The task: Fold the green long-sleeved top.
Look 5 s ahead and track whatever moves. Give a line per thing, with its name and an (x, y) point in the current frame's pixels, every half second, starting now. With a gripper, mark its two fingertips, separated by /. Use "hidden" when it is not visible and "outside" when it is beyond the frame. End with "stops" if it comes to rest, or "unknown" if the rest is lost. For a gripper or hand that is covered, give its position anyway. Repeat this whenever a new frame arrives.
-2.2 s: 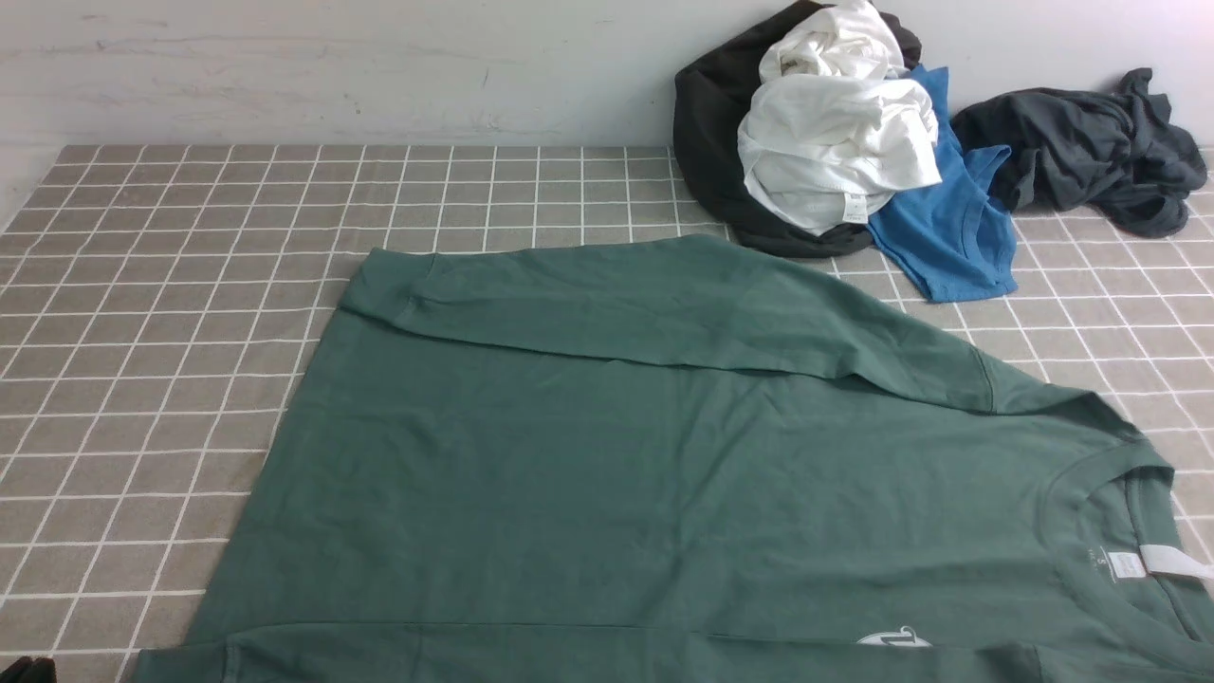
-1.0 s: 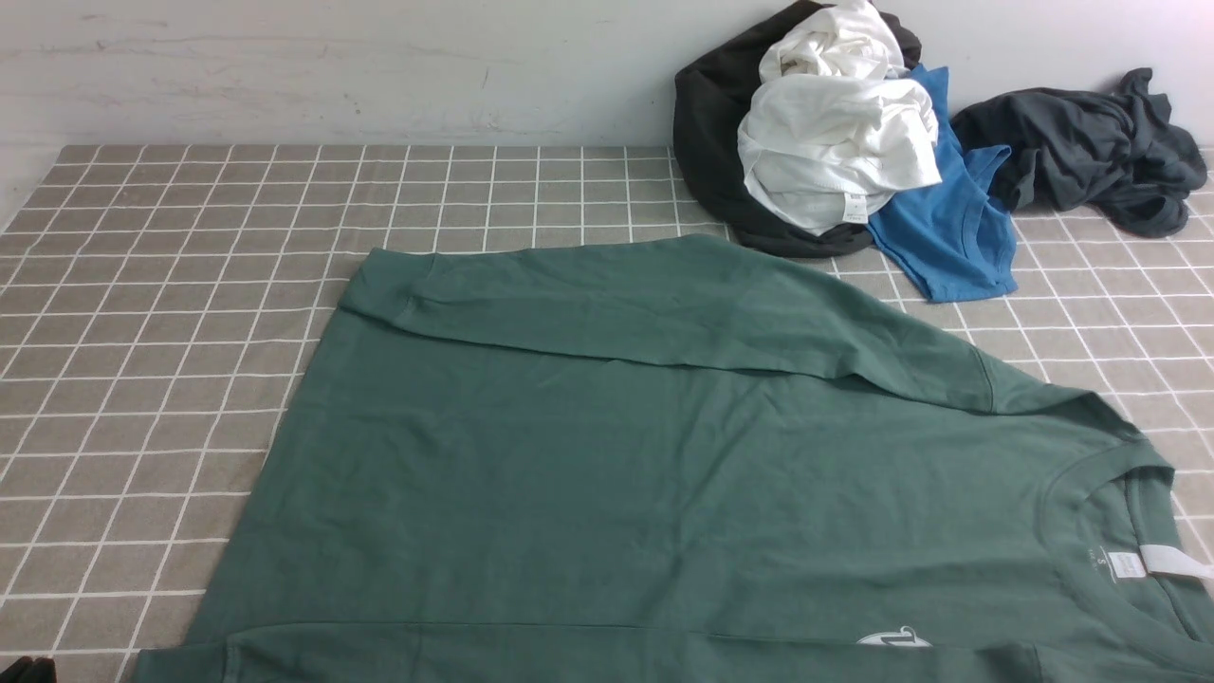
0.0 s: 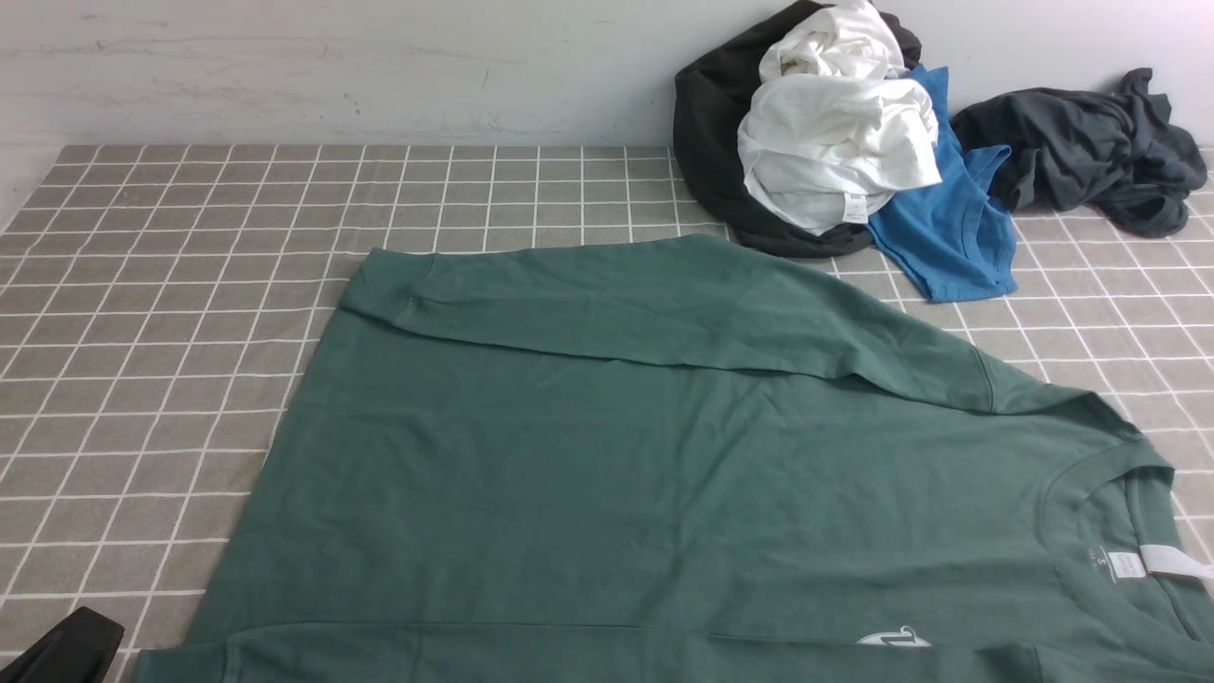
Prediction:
robot's left gripper: (101, 632)/(101, 632) (107, 616)/(107, 616) (35, 565)/(35, 565) (127, 679)/outside (226, 605)/(287, 647) (243, 634)/(287, 660) (256, 656)/(263, 660) (288, 417)/(292, 420) (355, 407)/(360, 410) (337, 356)/(385, 385) (337, 281)/(394, 289)
robot's right gripper: outside outside outside outside outside outside outside (1077, 673)/(1077, 673) (1127, 538)/(1127, 538) (1084, 413)/(1084, 413) (1010, 363)/(1010, 363)

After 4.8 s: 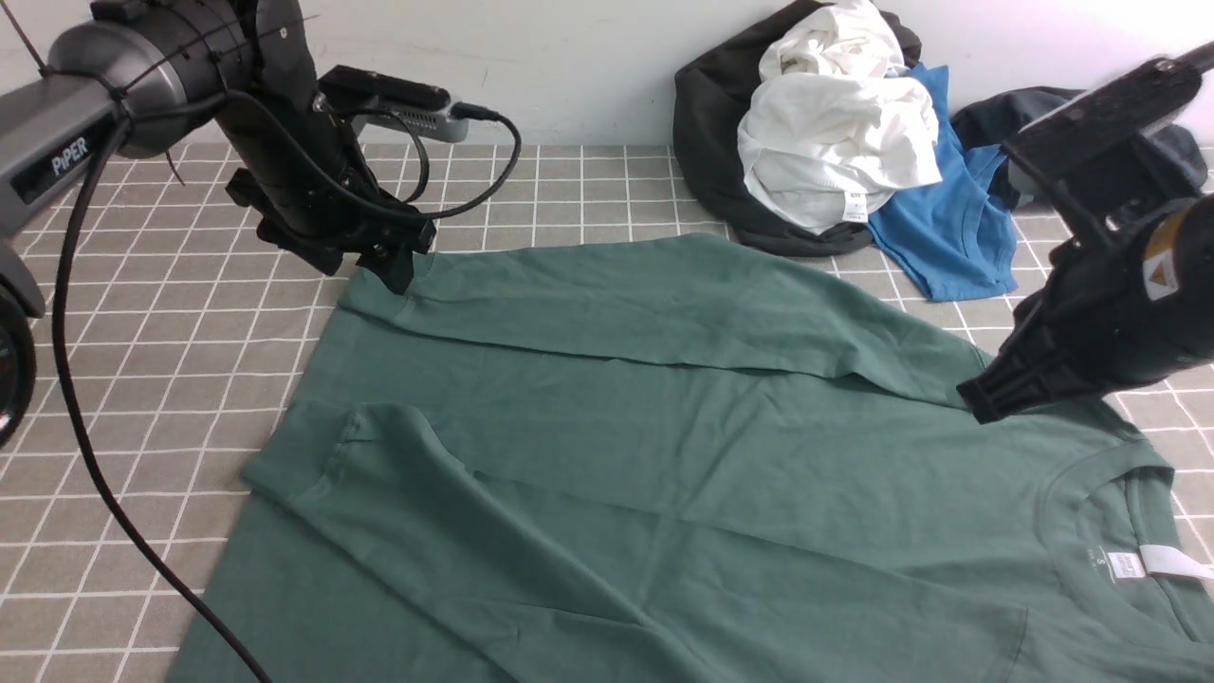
robot's left gripper: (344, 268)/(402, 284) (347, 301)/(402, 306) (389, 308)/(430, 317) (406, 308)/(407, 309) (372, 300)/(373, 300) (300, 507)/(301, 507) (274, 576)/(306, 585) (261, 671)/outside outside outside outside
robot's right gripper: (1023, 358)/(1023, 358) (1001, 351)/(1001, 351) (969, 385)/(969, 385) (962, 396)/(962, 396) (992, 395)/(992, 395) (995, 395)/(995, 395) (934, 542)/(935, 541) outside outside stops

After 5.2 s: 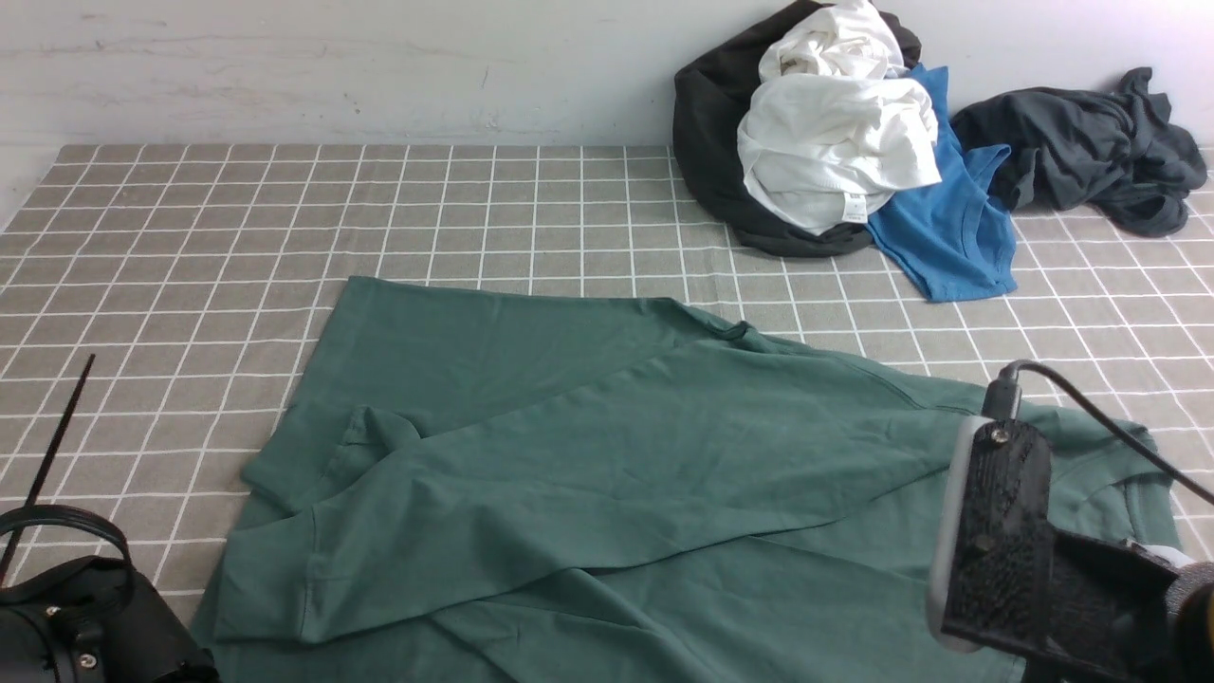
green long-sleeved top: (670, 512) (670, 512) (668, 513) (662, 518) (661, 511) (659, 476) (656, 442) (656, 420) (659, 417) stops
robot's left gripper: outside outside outside outside outside outside (202, 424)/(204, 427) (291, 277)/(292, 280) (314, 286)/(334, 310) (280, 263)/(323, 286) (348, 300)/(348, 300)
robot's right gripper: outside outside outside outside outside outside (967, 428)/(968, 426) (896, 304)/(897, 302) (863, 327)/(871, 317) (747, 336)/(780, 305) (659, 359)/(679, 348)

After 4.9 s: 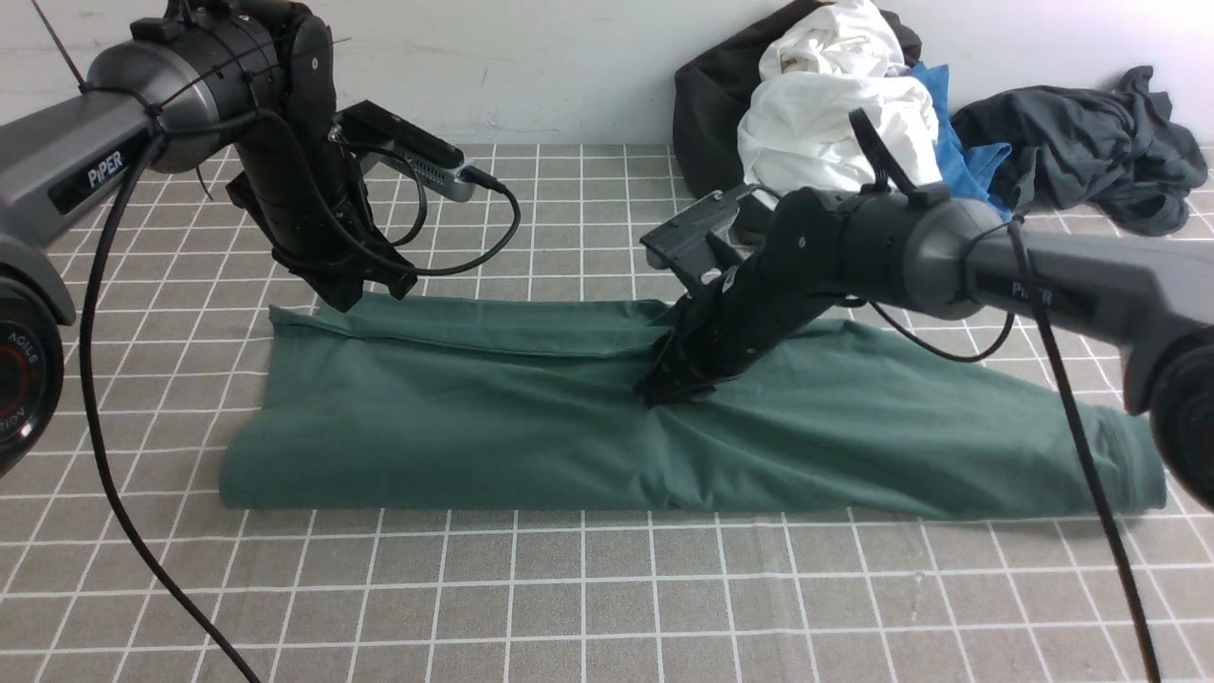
green long-sleeved top: (664, 414) (662, 412) (660, 410) (660, 410) (660, 412) (677, 408) (730, 396) (705, 392) (652, 391) (637, 402) (632, 402)
robot's left gripper: (345, 298)/(346, 299) (348, 300)/(348, 300) (347, 315)/(347, 315) (331, 484)/(331, 484) (329, 482)/(329, 482) (329, 480)/(329, 480) (320, 466)/(321, 466) (281, 290)/(281, 290) (146, 179)/(146, 180) (126, 169)/(126, 169) (148, 191)/(148, 192)
robot's right gripper: (657, 391)/(677, 376) (705, 295)/(727, 289) (896, 190)/(921, 182) (1037, 376)/(1065, 369) (1117, 465)/(1173, 467) (1084, 481)/(1146, 484) (1198, 359)/(1205, 358) outside (625, 210)/(631, 207) (472, 323)/(481, 319) (522, 285)/(576, 259)

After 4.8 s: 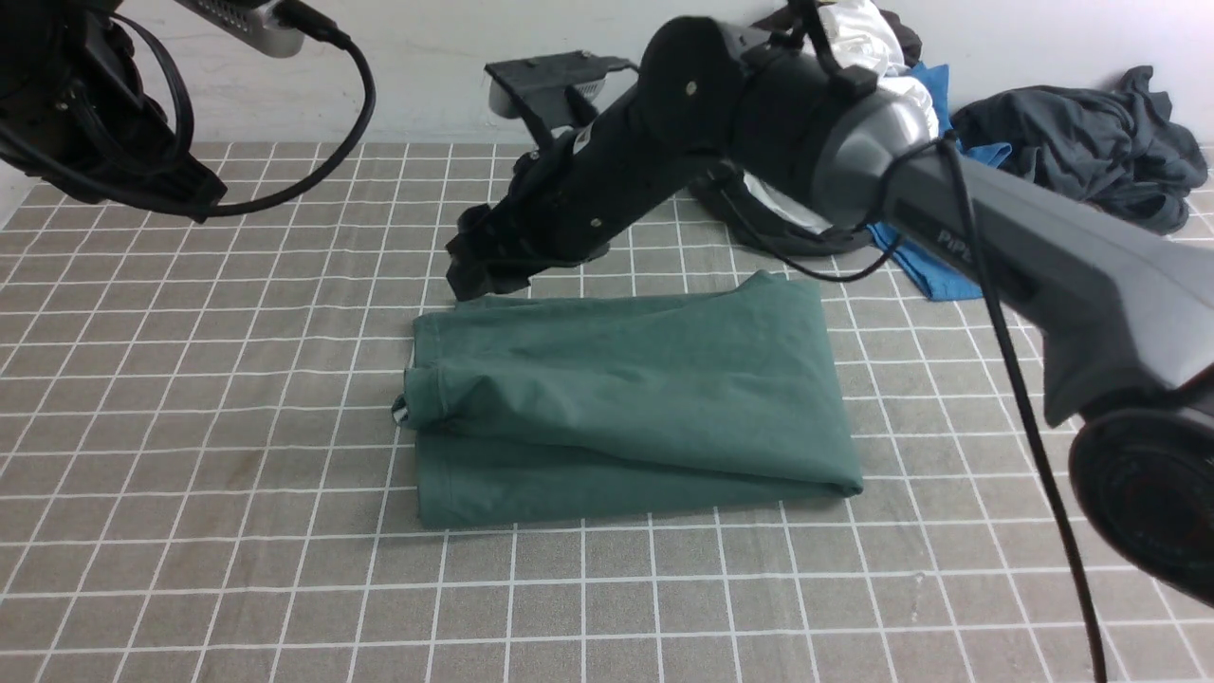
robot's left gripper: (141, 184)/(141, 184) (184, 235)/(184, 235) (182, 232)/(182, 232) (13, 325)/(13, 325) outside outside stops
robot's right gripper: (456, 282)/(508, 263) (514, 429)/(561, 402) (509, 359)/(556, 327) (811, 243)/(835, 230) (1087, 211)/(1087, 211) (1212, 316)/(1212, 316) (1192, 361)/(1192, 361) (1190, 367)/(1190, 367) outside outside outside

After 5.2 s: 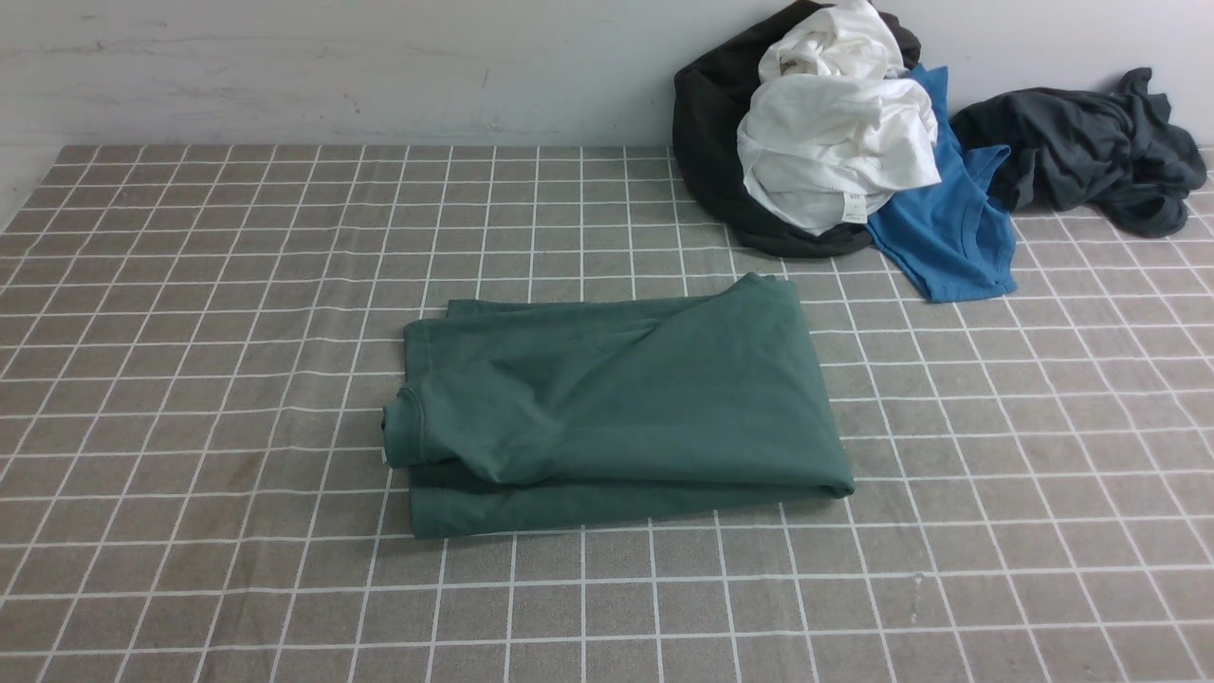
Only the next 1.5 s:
robot's left gripper: outside outside (12, 667)/(12, 667) (18, 681)/(18, 681)

